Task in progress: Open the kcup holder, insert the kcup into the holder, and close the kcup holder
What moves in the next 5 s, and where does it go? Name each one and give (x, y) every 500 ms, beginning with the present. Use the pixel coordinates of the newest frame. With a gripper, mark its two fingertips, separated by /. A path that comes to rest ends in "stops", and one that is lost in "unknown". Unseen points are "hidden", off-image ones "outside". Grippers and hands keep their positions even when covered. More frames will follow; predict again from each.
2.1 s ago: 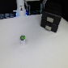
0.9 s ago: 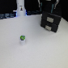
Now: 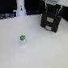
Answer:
black k-cup holder drawer with silver handle: (52, 15) (52, 15) (52, 15) (52, 15) (52, 15) (51, 16) (51, 19) (50, 21) (50, 23) (49, 25) (49, 25)
robot gripper: (46, 13)/(56, 16) (47, 17)/(56, 19) (46, 20)/(55, 23) (46, 20)/(54, 23) (47, 21)/(53, 23) (46, 22)/(53, 24) (45, 25)/(52, 27) (44, 28)/(52, 31) (43, 31)/(51, 34) (42, 33)/(51, 37) (41, 32)/(52, 37)

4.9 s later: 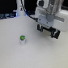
white k-cup with green lid: (23, 40) (23, 40) (23, 40) (23, 40) (23, 40) (23, 40) hidden hidden hidden hidden (23, 42)
robot gripper: (42, 33)/(52, 37) (40, 30)/(51, 35) (37, 26)/(46, 35) (33, 27)/(39, 37) (29, 28)/(32, 39) (25, 30)/(26, 41) (23, 34)/(23, 44) (22, 37)/(23, 46) (22, 37)/(22, 46) (22, 37)/(22, 46) (22, 39)/(22, 44)

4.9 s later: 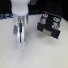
white k-cup with green lid: (23, 42) hidden hidden hidden hidden (42, 16) (46, 15) (49, 15) (49, 17) (49, 18) (49, 17)
robot gripper: (22, 39)/(22, 45) (23, 38)/(23, 43) (24, 36)/(24, 41) (28, 31)/(29, 35) (34, 22)/(36, 26) (40, 13)/(44, 16) (44, 13)/(48, 16) (47, 13)/(52, 16) (47, 15)/(52, 18) (47, 17)/(52, 19) (47, 15)/(52, 18)

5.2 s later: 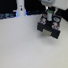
white k-cup with green lid: (50, 16) (50, 17) (50, 18) (50, 18) (50, 18) (49, 20) (49, 21) (50, 22) stops
robot gripper: (47, 14)/(53, 17) (47, 15)/(53, 18) (47, 17)/(52, 19) (47, 16)/(53, 18) (47, 16)/(53, 19) (47, 19)/(52, 21) (47, 19)/(53, 22) (46, 18)/(56, 21) (45, 15)/(56, 18) (42, 17)/(53, 20) (40, 21)/(52, 25)

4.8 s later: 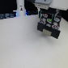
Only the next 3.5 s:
black k-cup holder drawer with silver handle: (49, 25) (49, 25) (49, 25) (49, 25) (50, 23) (51, 21) (51, 18) (52, 16)
robot gripper: (40, 19)/(52, 22) (40, 25)/(52, 29) (39, 30)/(52, 34) (41, 32)/(52, 35) (43, 31)/(53, 33) (46, 30)/(54, 31) (47, 27)/(55, 28) (48, 24)/(55, 24)

